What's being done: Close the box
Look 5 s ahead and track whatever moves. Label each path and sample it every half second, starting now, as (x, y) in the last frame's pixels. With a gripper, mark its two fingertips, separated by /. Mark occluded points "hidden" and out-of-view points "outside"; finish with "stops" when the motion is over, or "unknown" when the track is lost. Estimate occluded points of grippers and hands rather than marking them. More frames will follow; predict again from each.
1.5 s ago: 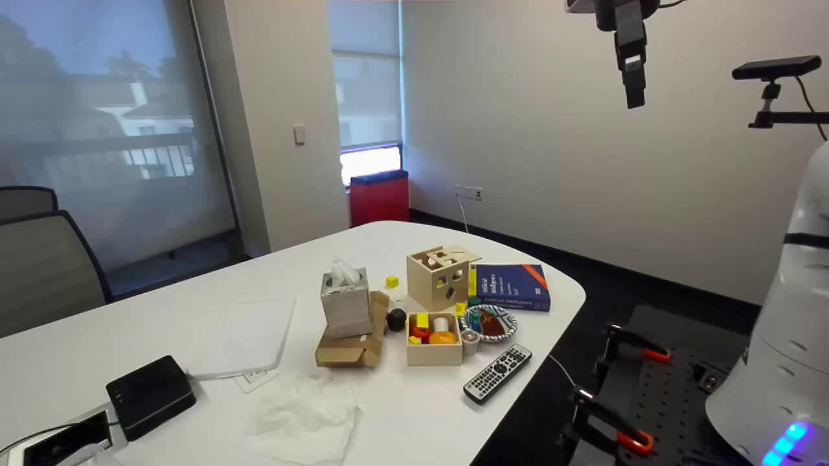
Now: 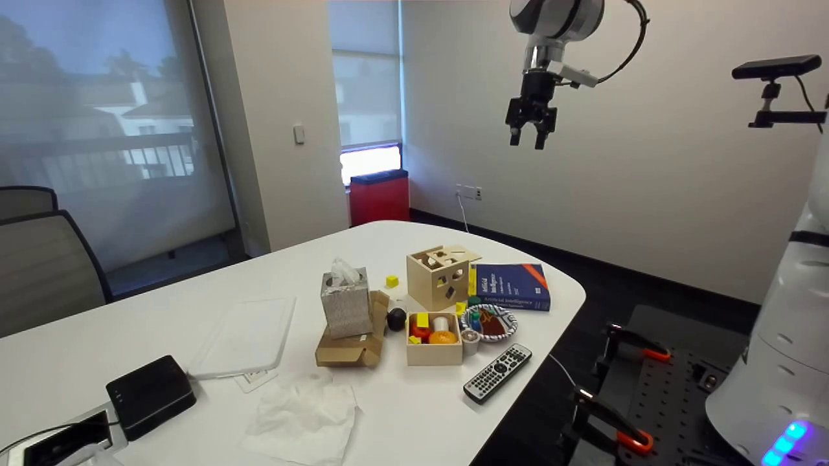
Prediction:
gripper: (538, 149)/(516, 146) (518, 200)/(495, 198) (508, 222)/(484, 221) (501, 238)/(477, 236) (499, 247)/(474, 245) (501, 248)/(476, 247) (499, 252)/(474, 251) (495, 252)/(470, 252) stops

